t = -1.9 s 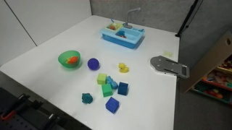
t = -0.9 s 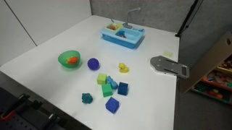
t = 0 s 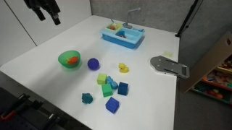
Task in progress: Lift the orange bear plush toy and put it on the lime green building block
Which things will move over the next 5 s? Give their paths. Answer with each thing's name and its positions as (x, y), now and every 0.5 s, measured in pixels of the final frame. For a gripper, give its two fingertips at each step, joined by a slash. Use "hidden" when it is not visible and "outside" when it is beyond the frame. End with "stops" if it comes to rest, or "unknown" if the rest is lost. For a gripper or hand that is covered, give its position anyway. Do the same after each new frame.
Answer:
orange bear toy: (72, 60) (72, 60) (72, 60) (72, 60) (72, 60) (72, 60) (72, 60) (70, 58) (68, 54) (68, 48) (80, 42)
gripper: (58, 25)/(44, 21) (67, 41)/(56, 36) (67, 43)/(56, 38) (70, 52)/(59, 47) (76, 56)/(65, 52) (78, 58)/(68, 54) (76, 60)/(70, 58) (75, 59)/(72, 58) (71, 55)/(70, 54) (68, 45)/(67, 44) (79, 37)/(78, 37)

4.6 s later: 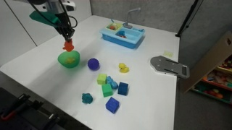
orange bear toy: (69, 45) (82, 43) (94, 53) (98, 65) (98, 72) (99, 71) (100, 70) (102, 72) stops
gripper: (69, 42)/(68, 42) (83, 38)/(81, 38) (95, 49)/(94, 48) (100, 62)/(98, 61) (99, 68)/(98, 67) (100, 67)/(98, 66) (102, 65)/(100, 65) (104, 68)/(102, 67) (104, 69)/(102, 68) (103, 68)/(101, 68) (103, 64)/(95, 62)

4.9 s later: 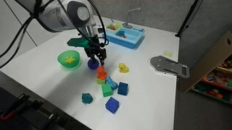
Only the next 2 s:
gripper: (103, 65)/(96, 64) (95, 57)/(85, 54) (71, 46)/(61, 40) (44, 21)/(34, 17) outside

